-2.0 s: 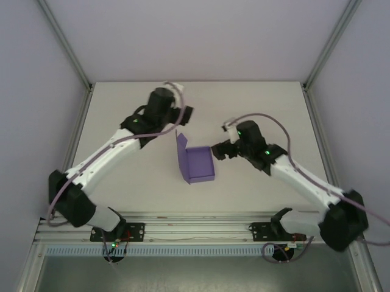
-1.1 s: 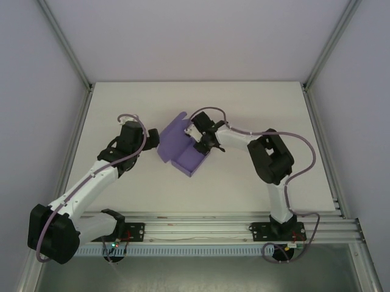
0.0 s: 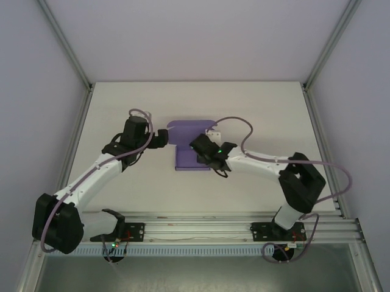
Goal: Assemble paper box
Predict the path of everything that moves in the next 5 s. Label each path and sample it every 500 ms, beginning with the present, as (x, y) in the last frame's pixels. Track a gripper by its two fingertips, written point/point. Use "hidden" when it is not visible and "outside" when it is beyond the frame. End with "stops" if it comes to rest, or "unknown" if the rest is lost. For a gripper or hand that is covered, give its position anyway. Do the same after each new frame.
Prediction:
purple paper box: (193, 145) (193, 145) (193, 145) (193, 142) (193, 140) (194, 137) (195, 134) (194, 142) (193, 145) (192, 148) (193, 151)
robot's left gripper: (143, 132)/(165, 132) (163, 119)/(179, 129) (171, 124)/(178, 132) (175, 131)/(175, 131) (177, 120)/(178, 120) (181, 121)/(181, 121) (183, 127)/(183, 127) (180, 138)/(188, 138) (160, 138)/(179, 135) (166, 136)/(181, 130) (177, 143)/(184, 139)
robot's right gripper: (199, 156)/(212, 153) (202, 129)/(216, 115) (205, 133)/(209, 126) (207, 130)/(207, 129) (206, 126)/(206, 126) (206, 123)/(206, 123) (207, 129)/(208, 129) (208, 135)/(208, 135) (207, 139)/(207, 139) (205, 143)/(205, 143) (207, 157)/(211, 155)

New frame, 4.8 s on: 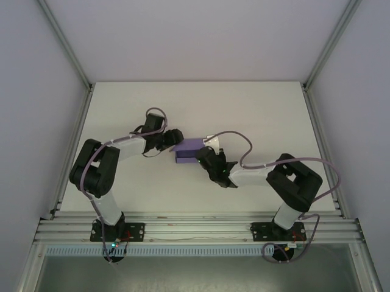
purple paper box: (192, 150) (194, 153) (196, 155) (194, 160) (192, 158) (198, 153) (209, 145) (206, 148) stops
robot's left gripper: (173, 142)/(183, 137) (180, 142)/(185, 140) (181, 144)/(185, 142) (181, 146)/(183, 145) (180, 146)/(181, 145) (177, 145)/(184, 140) (180, 126)/(192, 144) (186, 139)/(193, 163) (188, 139)/(194, 160) (193, 147)/(195, 159) (192, 148)/(194, 158)
robot's right gripper: (205, 149)/(207, 148) (207, 161)/(217, 157) (210, 168)/(230, 160) (205, 153)/(223, 153) (196, 155)/(205, 157) (197, 149)/(203, 151) (216, 137)/(221, 142) (215, 139)/(218, 147) (213, 142)/(216, 150) (212, 143)/(215, 152) (218, 133)/(227, 149)

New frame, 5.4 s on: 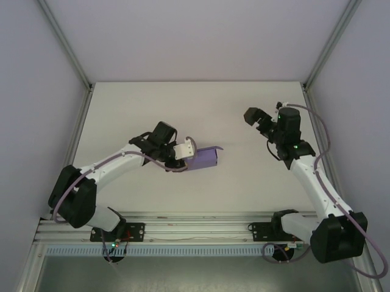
robot's left gripper: (187, 157)/(188, 166) (191, 159)/(192, 167) (192, 159)/(193, 167) (191, 159)/(192, 167) (191, 158)/(192, 166) (191, 157)/(193, 166) (189, 146)/(196, 165) (175, 150)/(184, 158) (179, 152)/(182, 154) (181, 154)/(181, 154) (181, 159)/(181, 159)
robot's right gripper: (244, 114)/(262, 120) (221, 152)/(229, 136) (219, 151)/(222, 143) (218, 149)/(218, 149) (217, 149)/(217, 149) (216, 150)/(216, 150) (216, 154)/(216, 154) (215, 154)/(215, 154) (214, 154)/(214, 153) stops

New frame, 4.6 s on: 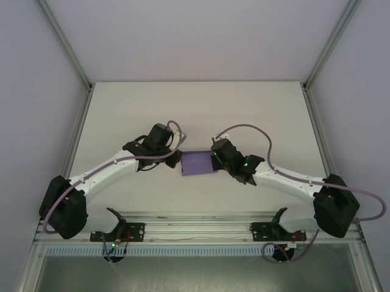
purple paper box: (199, 163) (199, 164) (199, 166) (202, 168) (207, 167) (211, 167) (213, 168) stops
robot's left gripper: (181, 155)/(181, 155) (180, 159)/(181, 159) (182, 158)/(182, 158) (185, 165)/(186, 165) (191, 163)/(191, 163) (194, 163)/(195, 163) (196, 162)/(197, 162) (189, 166)/(201, 171) (180, 154)/(201, 156) (191, 162)/(199, 162) (195, 163)/(198, 163)
robot's right gripper: (214, 154)/(214, 154) (213, 156)/(213, 156) (213, 157)/(213, 156) (215, 158)/(216, 158) (216, 161)/(223, 158) (219, 151)/(233, 148) (225, 154)/(231, 154) (225, 155)/(228, 155) (225, 155)/(228, 155) (225, 155)/(228, 155) (228, 157)/(228, 156)

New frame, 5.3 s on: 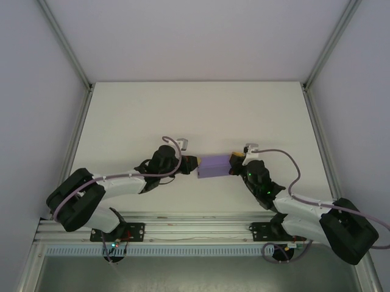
purple paper box: (216, 166) (215, 166) (216, 166) (216, 166) (215, 164) (214, 161) (212, 157) stops
robot's left gripper: (198, 161)/(199, 162) (194, 157)/(201, 158) (180, 144)/(200, 147) (151, 142)/(173, 140) (144, 151)/(164, 147) (141, 154)/(162, 150) (140, 156)/(161, 152) (143, 157)/(163, 152) (123, 145)/(145, 139) (101, 145)/(122, 137) (109, 140)/(130, 135)
robot's right gripper: (230, 155)/(230, 155) (227, 155)/(231, 153) (216, 148)/(233, 142) (212, 169)/(218, 147) (215, 173)/(216, 155) (210, 161)/(210, 149) (204, 165)/(202, 145) (204, 174)/(203, 152) (251, 121)/(274, 118) (268, 137)/(290, 141) (263, 135)/(284, 138)

